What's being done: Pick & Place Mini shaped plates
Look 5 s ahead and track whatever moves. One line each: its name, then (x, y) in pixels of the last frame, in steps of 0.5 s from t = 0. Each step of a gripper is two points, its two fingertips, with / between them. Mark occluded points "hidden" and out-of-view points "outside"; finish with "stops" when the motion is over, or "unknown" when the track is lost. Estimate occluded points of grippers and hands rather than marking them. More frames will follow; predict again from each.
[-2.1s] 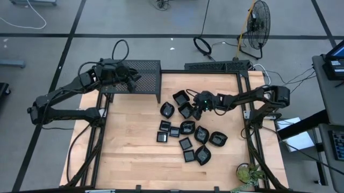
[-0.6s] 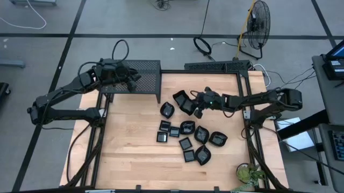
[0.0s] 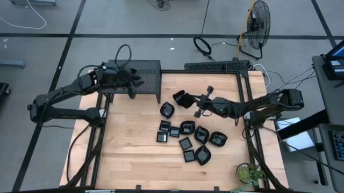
robot's left gripper: (142, 78)/(144, 82) (157, 91)/(158, 95) (175, 94)/(177, 103) (183, 95)/(185, 104) (181, 90)/(184, 98) (181, 87)/(184, 96) stops

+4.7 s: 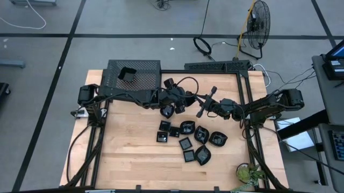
black square mini bowl: (187, 99) (187, 99) (187, 99) (187, 99) (187, 99) (187, 99) (187, 99) (186, 99) (173, 92) (150, 80) (131, 72)
robot's left gripper: (182, 88)/(186, 96) (183, 88)/(186, 96) (183, 88)/(186, 96) (185, 89)/(188, 98) (184, 88)/(187, 96) (184, 88)/(187, 96) (185, 92)/(185, 93) (185, 92)/(185, 92) (176, 88)/(176, 89) (140, 69)/(140, 69) (124, 65)/(124, 65)
robot's right gripper: (192, 94)/(192, 94) (192, 94)/(192, 94) (192, 94)/(192, 94) (192, 94)/(192, 94) (192, 94)/(192, 94) (192, 94)/(192, 94) (192, 94)/(192, 94) (192, 95)/(193, 94) (192, 102)/(195, 95) stops

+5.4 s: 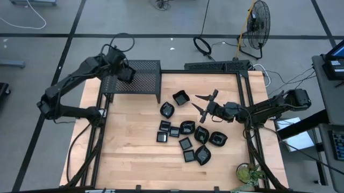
black square mini bowl: (181, 98) (181, 98) (181, 98) (181, 98) (181, 98) (180, 98) (180, 99) (180, 100) (180, 102) (185, 98) (188, 96)
robot's left gripper: (120, 67)/(120, 67) (122, 69)/(122, 69) (119, 67)/(124, 69) (134, 64)/(140, 68) (153, 69)/(157, 75) (160, 80)/(163, 87) (162, 81)/(165, 88) (162, 81)/(165, 88) (162, 81)/(165, 88) (162, 83)/(165, 90) (171, 90)/(174, 97)
robot's right gripper: (192, 102)/(195, 96) (192, 102)/(195, 96) (192, 102)/(195, 96) (194, 95)/(198, 90) (185, 96)/(189, 92) (183, 98)/(186, 94) (184, 98)/(187, 95) (185, 97)/(186, 96) (184, 97)/(184, 97) (190, 93)/(190, 93) (199, 90)/(199, 90)

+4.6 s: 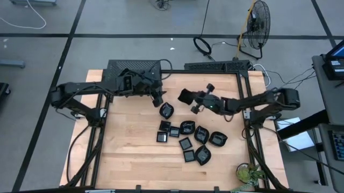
robot's left gripper: (163, 85)/(166, 91) (175, 91)/(178, 98) (186, 91)/(188, 98) (184, 87)/(187, 94) stops

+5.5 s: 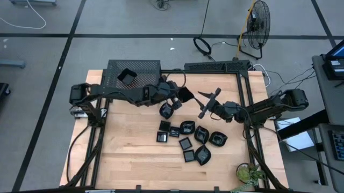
black square mini bowl: (185, 95) (156, 82) (133, 75) (128, 77) (127, 78) (127, 78) (127, 78) (126, 78) (126, 78) (124, 75) (123, 74)
robot's left gripper: (182, 88)/(182, 88) (151, 74)/(151, 75) (124, 67)/(124, 67) (120, 70)/(121, 70) (118, 67)/(120, 69) (117, 67)/(119, 68) (118, 76)/(120, 78) (125, 73)/(127, 75) (136, 87)/(136, 87) (130, 84)/(130, 84) (126, 82)/(127, 82)

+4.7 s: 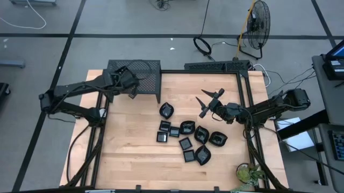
black leaf-shaped mini plate: (218, 139) (218, 139) (218, 139) (218, 139) (218, 139) (218, 139) (218, 139) (218, 139) (213, 141) (210, 142) (189, 127)
robot's left gripper: (126, 82)/(126, 82) (134, 82)/(135, 82) (151, 103)/(152, 104) (149, 111)/(149, 112) (149, 107)/(149, 108) stops
robot's right gripper: (196, 96)/(201, 90) (196, 96)/(201, 90) (195, 98)/(199, 92) (210, 125)/(212, 118) (217, 137)/(219, 130) (220, 138)/(222, 132) (219, 136)/(220, 134) (219, 135)/(219, 135) (217, 136)/(217, 136) (212, 136)/(212, 136) (194, 119)/(194, 119)

